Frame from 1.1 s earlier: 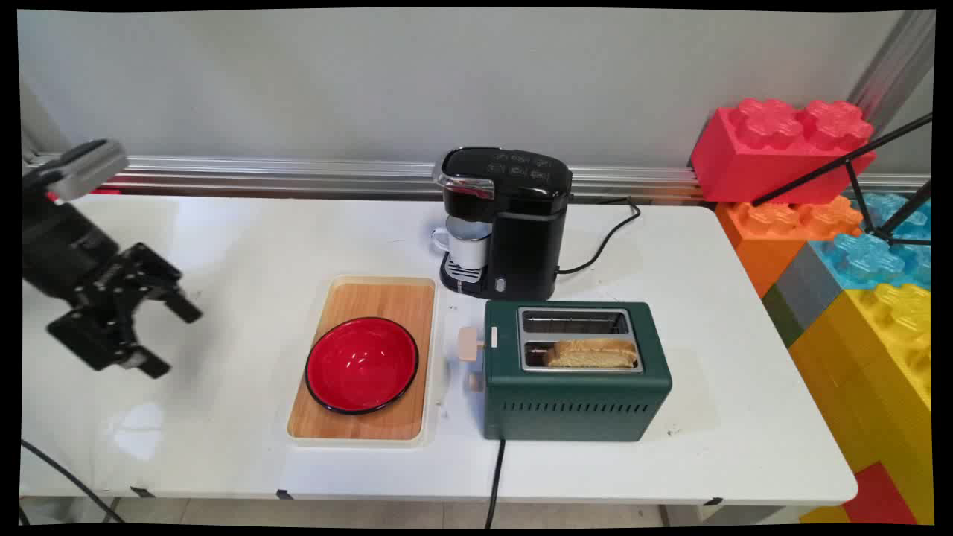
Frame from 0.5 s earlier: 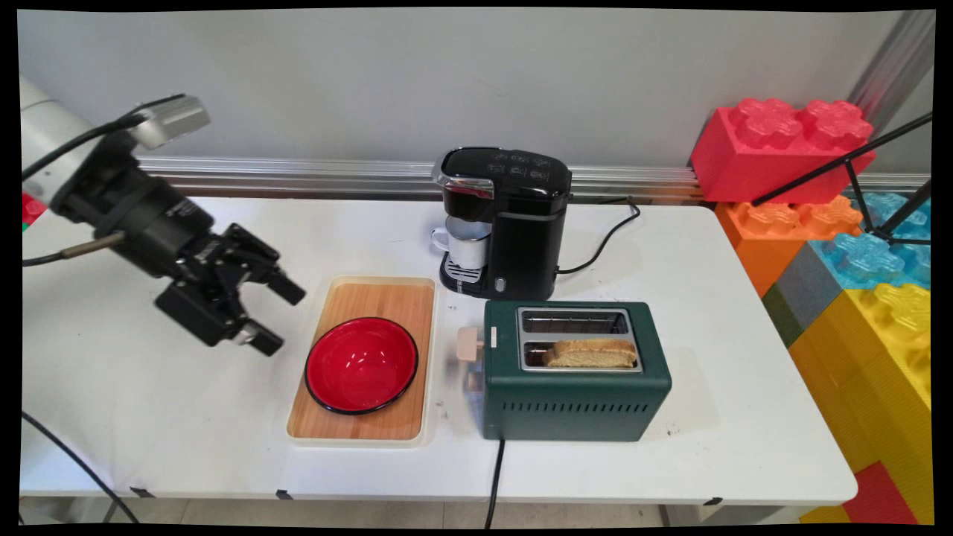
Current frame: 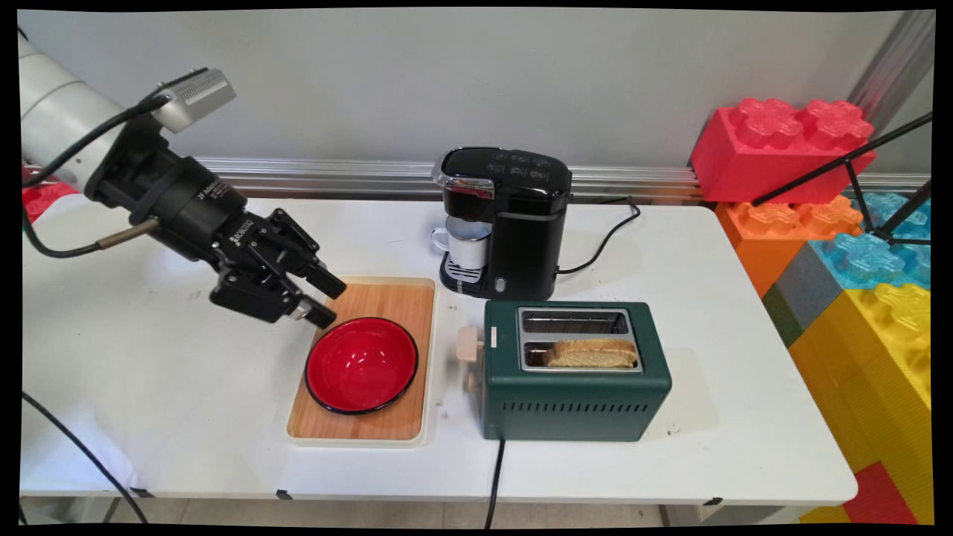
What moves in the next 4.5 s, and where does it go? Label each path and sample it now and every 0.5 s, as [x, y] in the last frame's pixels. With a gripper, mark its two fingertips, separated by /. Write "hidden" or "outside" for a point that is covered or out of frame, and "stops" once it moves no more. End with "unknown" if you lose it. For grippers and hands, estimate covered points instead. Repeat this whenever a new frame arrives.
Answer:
beige toaster lever: [468, 344] [468, 344] [468, 344] [468, 344] [468, 344] [467, 345] [467, 349] [466, 354] [466, 362] [466, 367]
black robot gripper: [331, 322]/[343, 290] [361, 312]/[369, 294] [392, 307]/[396, 299] [424, 326]/[429, 318] [449, 332]/[454, 325] [463, 336]/[467, 330] [467, 342]/[472, 336] [472, 348]/[476, 342] [469, 356]/[474, 350] [469, 363]/[474, 355]

